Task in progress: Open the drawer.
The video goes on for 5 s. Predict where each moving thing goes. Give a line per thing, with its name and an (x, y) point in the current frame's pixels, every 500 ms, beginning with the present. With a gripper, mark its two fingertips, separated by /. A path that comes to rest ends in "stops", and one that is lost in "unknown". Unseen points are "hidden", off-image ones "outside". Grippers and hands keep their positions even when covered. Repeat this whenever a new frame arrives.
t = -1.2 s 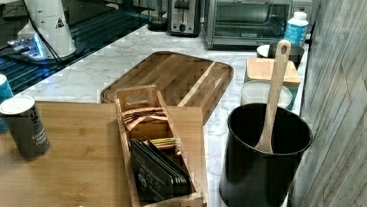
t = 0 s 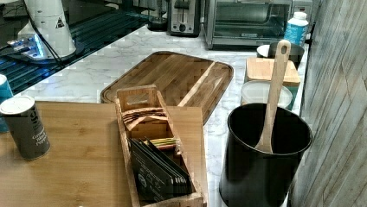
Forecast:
black robot gripper: outside outside (138, 34)/(149, 22) (128, 45)/(138, 34) (116, 63)/(124, 51) (113, 77)/(117, 63) (108, 87)/(116, 70) (108, 92)/(116, 74) (107, 96)/(117, 78) (104, 106)/(117, 88) (105, 111)/(119, 93)

